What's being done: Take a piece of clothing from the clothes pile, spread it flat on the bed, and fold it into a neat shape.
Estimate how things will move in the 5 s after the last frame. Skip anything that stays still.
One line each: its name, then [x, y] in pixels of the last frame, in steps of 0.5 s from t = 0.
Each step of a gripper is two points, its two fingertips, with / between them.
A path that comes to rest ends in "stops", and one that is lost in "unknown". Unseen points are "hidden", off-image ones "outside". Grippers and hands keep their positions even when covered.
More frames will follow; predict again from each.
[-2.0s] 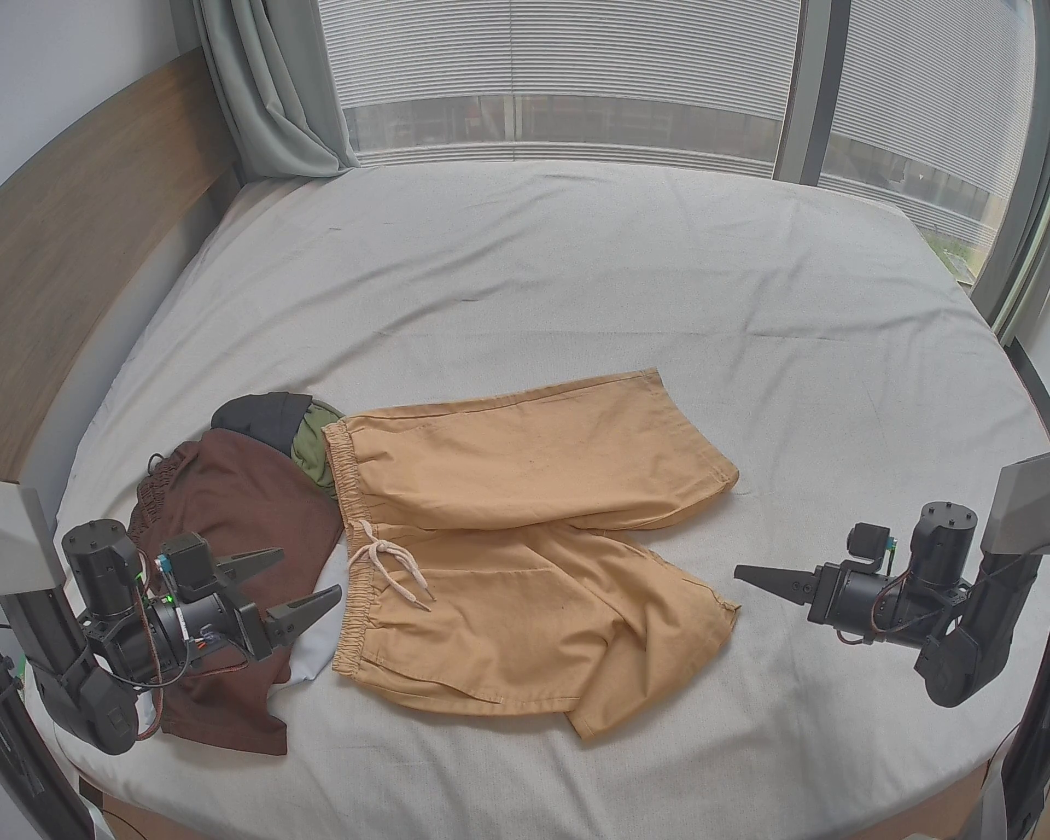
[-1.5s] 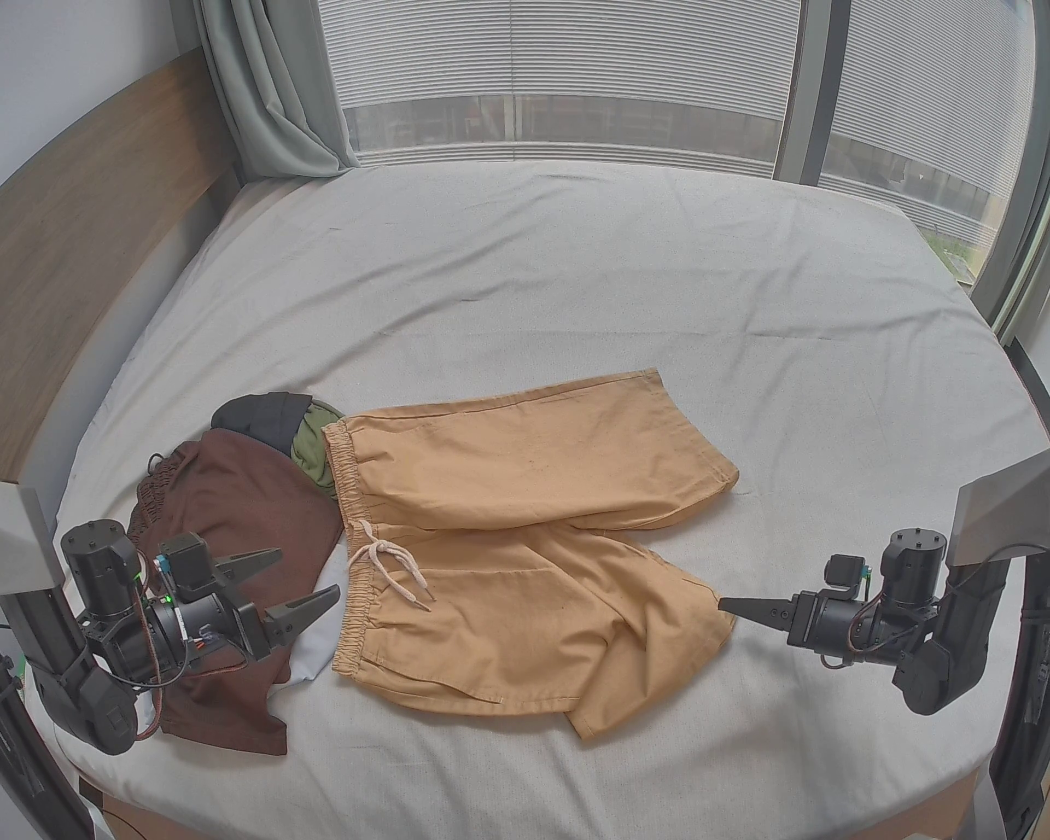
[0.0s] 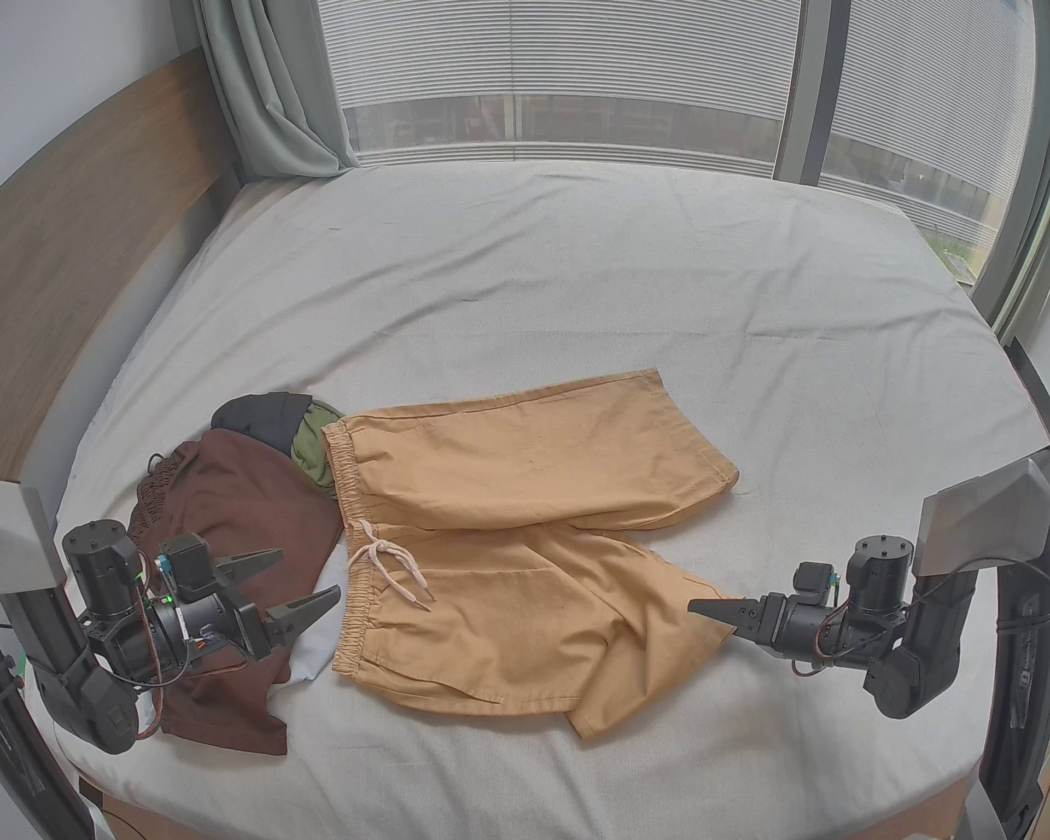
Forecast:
robot's right gripper: [692, 602]/[719, 620] [731, 546]/[733, 547] [732, 523]/[733, 524] [737, 504]/[738, 505] [735, 501]/[738, 504] [719, 521]/[744, 544] [702, 557]/[723, 577] [726, 551]/[737, 570] [747, 555]/[761, 566] [743, 597]/[762, 601] [732, 626]/[752, 625]

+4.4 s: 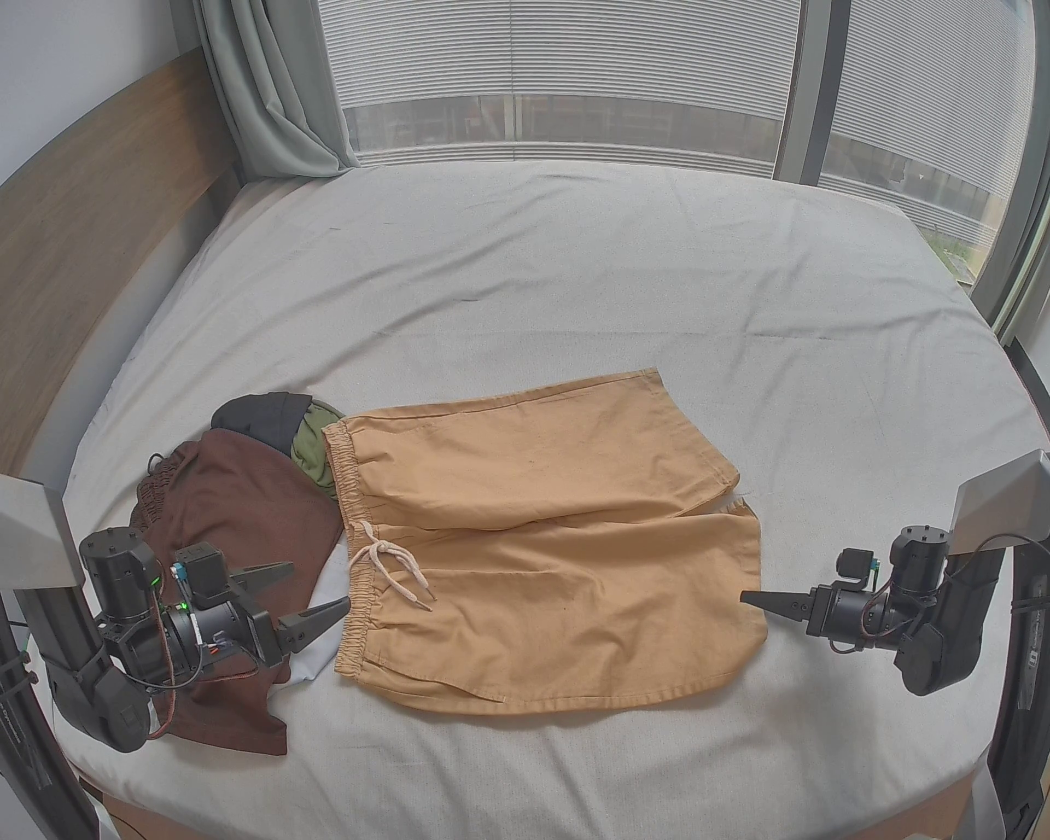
robot's left gripper: [294, 568]/[348, 604] [294, 569]/[347, 604] [294, 569]/[347, 604] [298, 578]/[351, 613] [304, 595]/[354, 629] [314, 630]/[359, 646] [322, 656]/[367, 666] [337, 661]/[379, 654] [345, 659]/[378, 652] [365, 661]/[368, 660] [364, 661]/[368, 660]
robot's right gripper: [743, 594]/[762, 597] [737, 617]/[757, 619] [730, 645]/[748, 639] [748, 645]/[766, 641] [751, 667]/[778, 645] [750, 668]/[779, 646] [750, 665]/[779, 643] [749, 663]/[778, 641] [749, 662]/[777, 640] [746, 669]/[774, 646] [733, 682]/[760, 659]

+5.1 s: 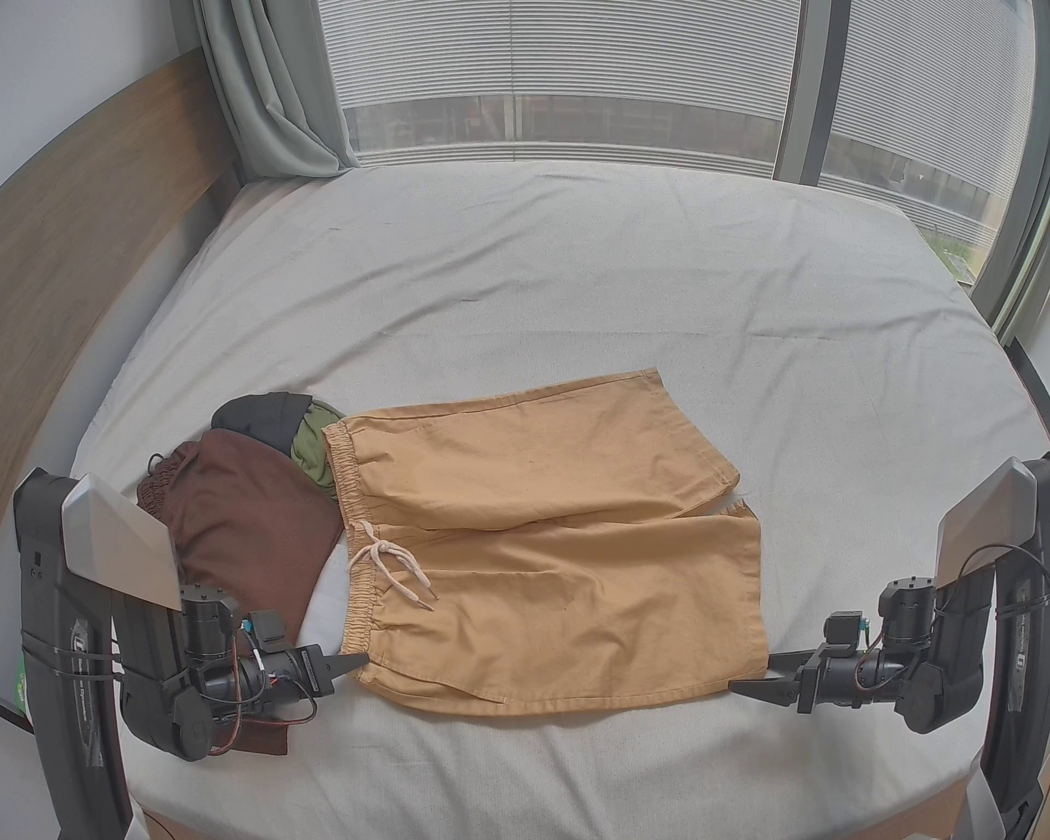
tan drawstring shorts: [545, 551] [546, 551] [546, 557] [546, 567] [548, 576] [549, 585] [550, 588] [549, 583] [547, 573] [545, 559] [545, 545]
robot's left gripper: [364, 660]/[368, 660] [363, 659]/[367, 659] [361, 669]/[364, 668] [352, 688]/[355, 688] [350, 712]/[353, 713] [347, 729]/[350, 730] [348, 728]/[351, 729] [349, 711]/[352, 712] [351, 690]/[354, 691] [349, 652]/[353, 652] [349, 631]/[352, 631]
robot's right gripper: [731, 683]/[758, 660] [743, 667]/[745, 666] [751, 672]/[753, 671] [755, 690]/[757, 688] [758, 706]/[760, 705] [760, 719]/[762, 717] [762, 716]/[763, 714] [764, 689]/[765, 687] [767, 662]/[768, 661] [774, 623]/[775, 621] [779, 590]/[780, 589]

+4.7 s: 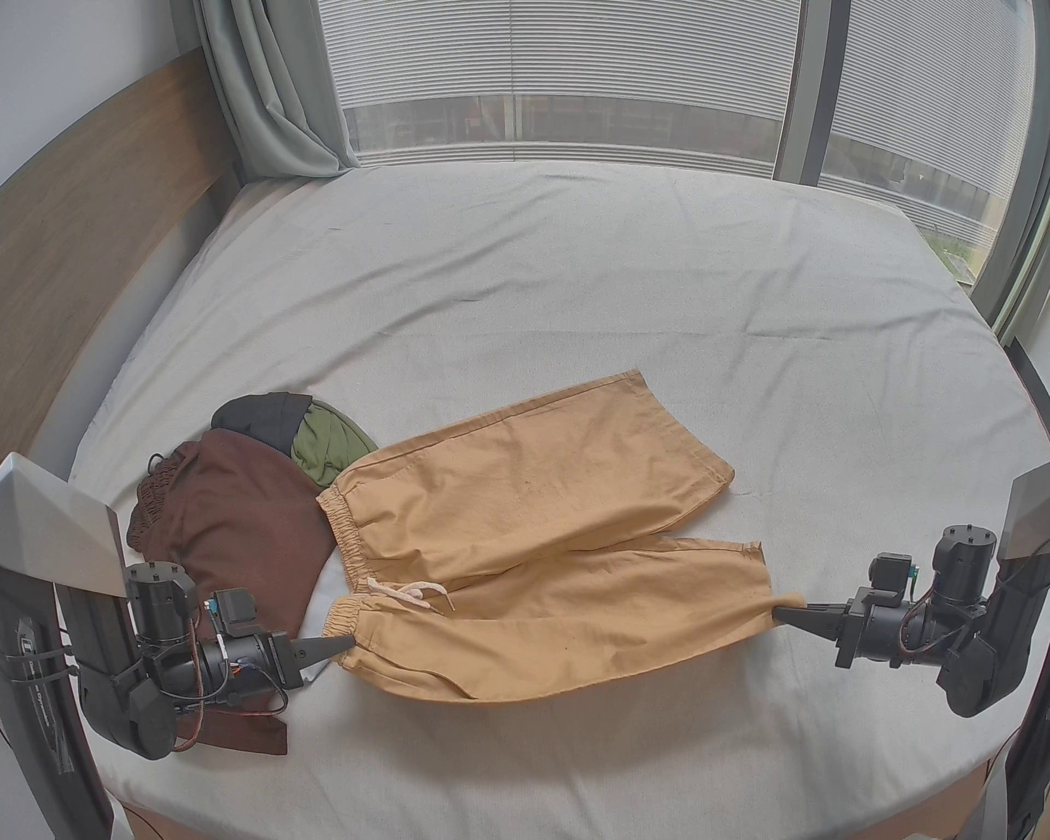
tan drawstring shorts: [545, 553] [546, 540] [546, 528] [546, 520] [548, 509] [549, 496] [542, 489] [537, 483] [532, 482] stops
robot's left gripper: [349, 643]/[352, 643] [348, 625]/[351, 625] [344, 606]/[347, 605] [343, 585]/[347, 584] [339, 562]/[342, 560] [333, 540]/[336, 538] [326, 515]/[329, 512] [325, 511]/[328, 508] [325, 508]/[327, 504] [325, 509]/[328, 505] [308, 517]/[336, 481]
robot's right gripper: [776, 609]/[777, 608] [779, 581]/[780, 580] [782, 556]/[783, 555] [770, 519]/[771, 518] [766, 465]/[768, 464] [748, 409]/[750, 408] [717, 372]/[718, 371] [695, 358]/[697, 358] [682, 357]/[684, 358] [676, 365]/[677, 365] [653, 366]/[684, 371]

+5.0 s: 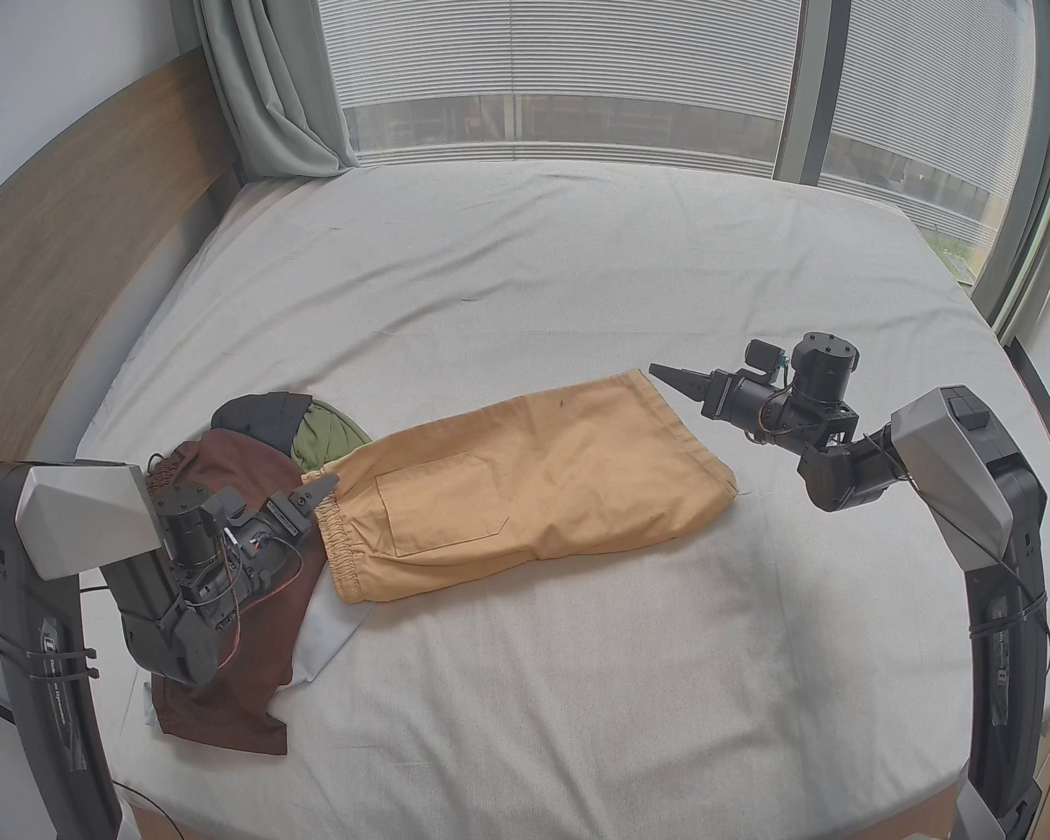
robot's left gripper: [308, 517]/[336, 481] [304, 506]/[334, 462] [315, 513]/[345, 470] [323, 524]/[360, 494] [334, 538]/[375, 511] [332, 539]/[373, 513] [331, 538]/[371, 512] [330, 537]/[370, 509] [331, 537]/[371, 510] [336, 534]/[376, 511] [327, 538]/[372, 527]
robot's right gripper: [653, 366]/[684, 371] [648, 400]/[684, 408] [666, 431]/[698, 443] [676, 461]/[705, 474] [666, 485]/[696, 497] [662, 515]/[693, 527] [652, 525]/[685, 538] [620, 509]/[654, 524] [600, 506]/[632, 523] [616, 516]/[622, 519] [621, 529]/[623, 530]

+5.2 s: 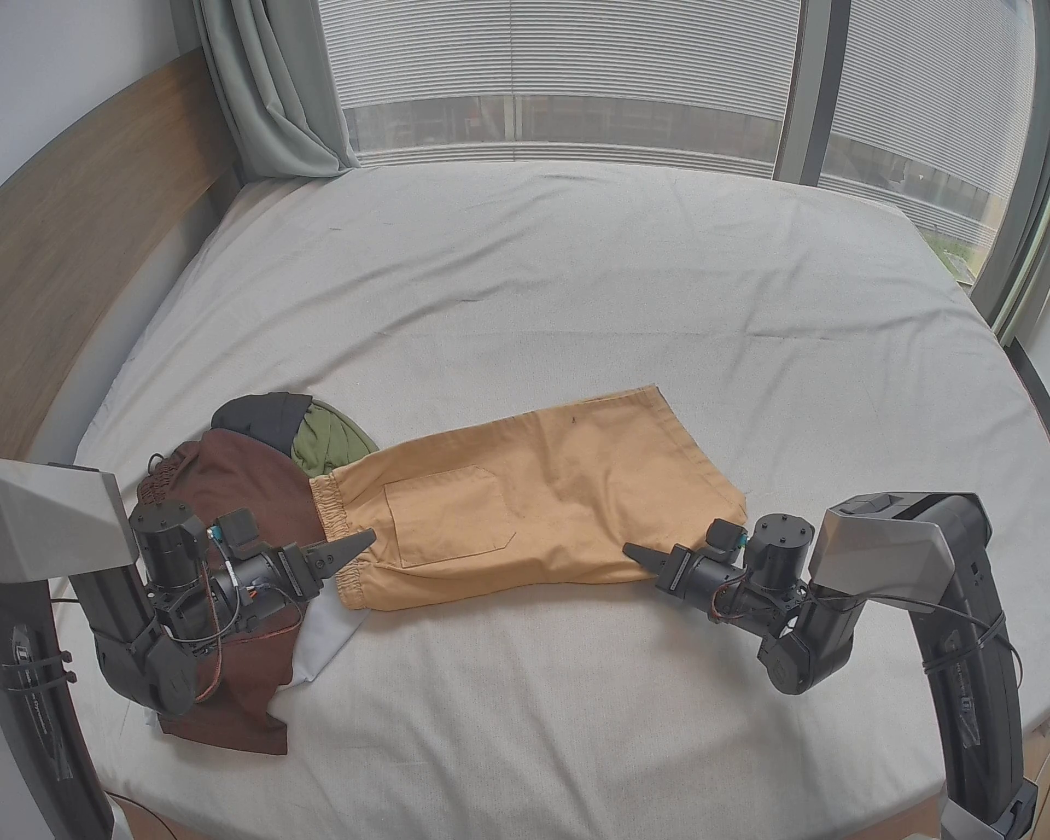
tan drawstring shorts: [536, 505] [559, 543] [596, 592] [597, 598] stops
robot's left gripper: [329, 545]/[372, 537] [329, 555]/[372, 548] [332, 561]/[375, 556] [333, 558]/[376, 554] [330, 556]/[373, 553] [332, 555]/[375, 552] [332, 556]/[376, 553] [334, 559]/[377, 556] [332, 560]/[375, 557] [334, 564]/[376, 560] [347, 593]/[390, 589]
robot's right gripper: [627, 544]/[629, 545] [654, 593]/[656, 593] [698, 646]/[700, 646] [707, 655]/[709, 655] [684, 687]/[734, 680] [689, 729]/[725, 705] [724, 656]/[759, 643] [726, 651]/[764, 644] [734, 624]/[766, 604] [747, 587]/[775, 556] [750, 578]/[778, 547]

